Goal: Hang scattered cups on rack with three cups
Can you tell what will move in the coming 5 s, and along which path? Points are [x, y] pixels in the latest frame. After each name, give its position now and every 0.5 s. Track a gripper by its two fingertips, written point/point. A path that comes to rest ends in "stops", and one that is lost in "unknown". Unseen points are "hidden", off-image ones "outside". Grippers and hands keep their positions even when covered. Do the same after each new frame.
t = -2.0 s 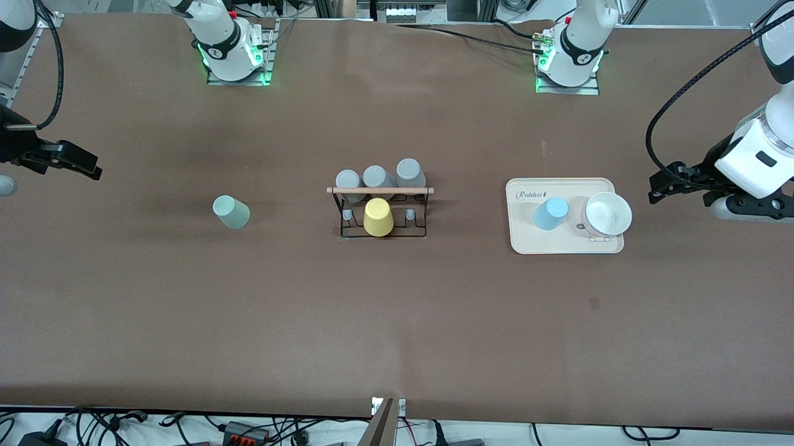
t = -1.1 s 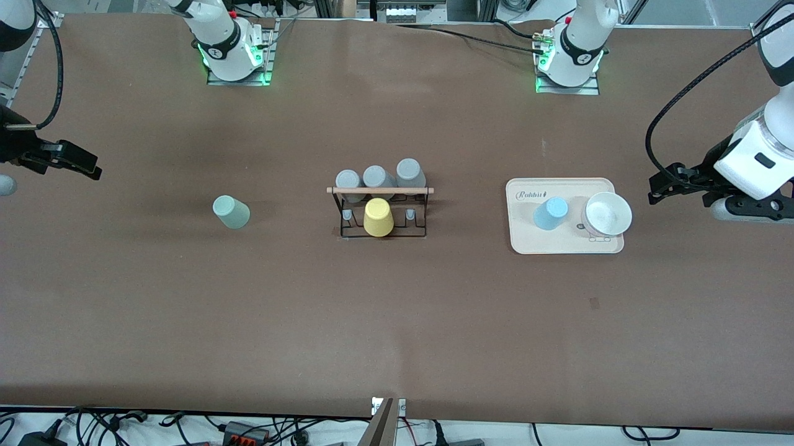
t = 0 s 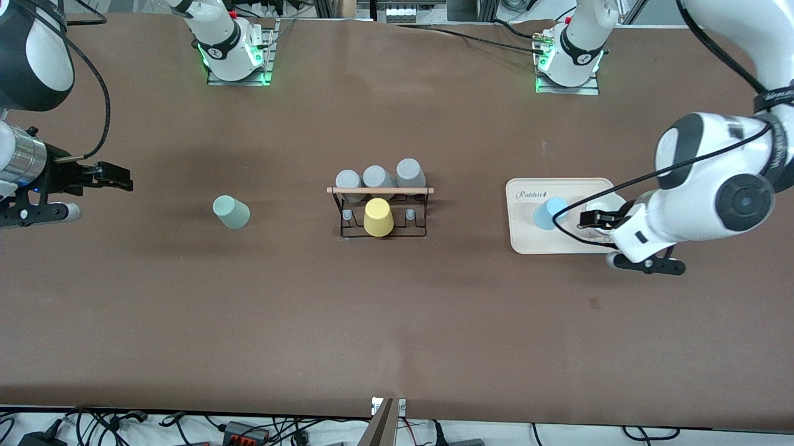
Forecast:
light blue cup: [551, 213] [551, 213] [551, 213] [551, 213] [546, 215] [525, 224] [504, 232] [464, 227] [425, 218] hidden hidden
robot's left gripper: [585, 221]/[625, 226] [561, 220]/[597, 225] [543, 212]/[577, 217] [540, 204]/[572, 208] [544, 203]/[566, 206] [556, 209]/[581, 212] [519, 221]/[546, 228] [454, 210]/[479, 219] [421, 199]/[448, 205] [404, 198]/[430, 203] [401, 197]/[426, 202]
robot's right gripper: [84, 191]/[130, 187] [91, 186]/[136, 181] [101, 183]/[144, 178] [114, 182]/[156, 179] [141, 195]/[179, 195] [187, 205]/[222, 206] [199, 211]/[233, 212] [207, 214]/[239, 214] [211, 213]/[243, 213] [212, 213]/[243, 213] [218, 213]/[240, 214]

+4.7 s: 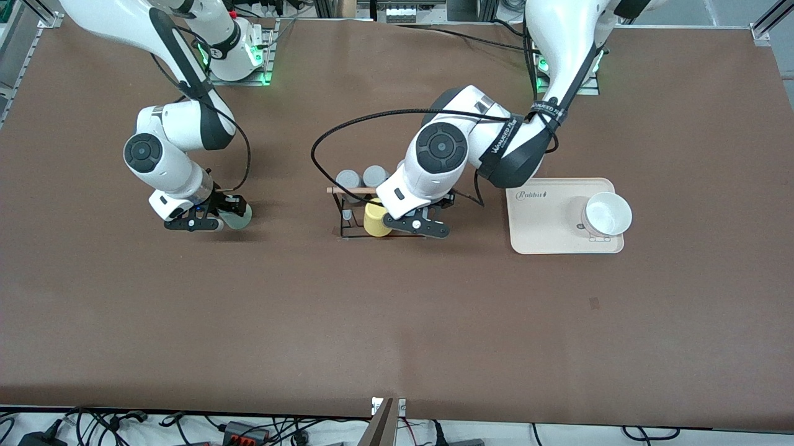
mint green cup: [233, 212] [229, 213] [231, 204] [275, 203] [302, 197] [319, 199] [334, 201] [338, 202] [339, 208] [343, 214] [351, 218]
robot's left gripper: [402, 197]/[428, 202] [400, 197]/[425, 202] [402, 200]/[426, 205] [397, 203]/[432, 210] [462, 218]/[504, 218] [568, 237]/[613, 234] [637, 225]/[687, 225] [653, 186]/[703, 185] [665, 185]/[715, 182] stops
robot's right gripper: [218, 214]/[240, 214] [214, 214]/[236, 214] [207, 202]/[232, 205] [258, 198]/[283, 204] [282, 193]/[308, 197] [315, 195]/[342, 197] [319, 200]/[345, 197] [321, 203]/[348, 198] [322, 208]/[349, 204] [326, 215]/[352, 211] [334, 217]/[360, 213]

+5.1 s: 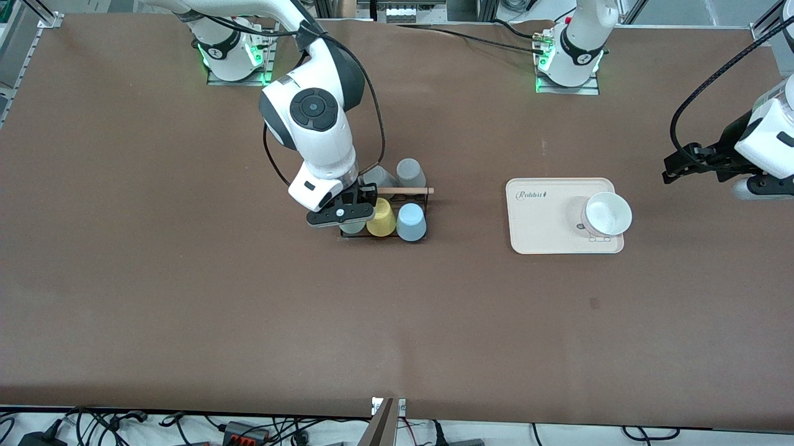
robot's right gripper: [336, 217]/[362, 213] [336, 218]/[361, 215] [333, 221]/[358, 218] [332, 222]/[357, 219] [332, 222]/[357, 219] [328, 222]/[360, 218] [323, 224]/[361, 219] [272, 216]/[315, 216] [160, 213]/[205, 217] [43, 187]/[87, 195] [33, 171]/[78, 180]

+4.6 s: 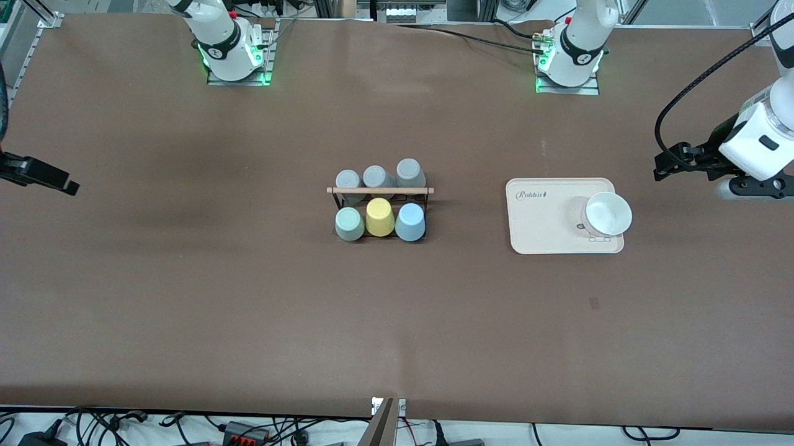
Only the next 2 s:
robot's right gripper: [30, 182]/[75, 190] [31, 174]/[78, 182] [39, 171]/[90, 177] [34, 169]/[84, 175] [30, 167]/[81, 173]

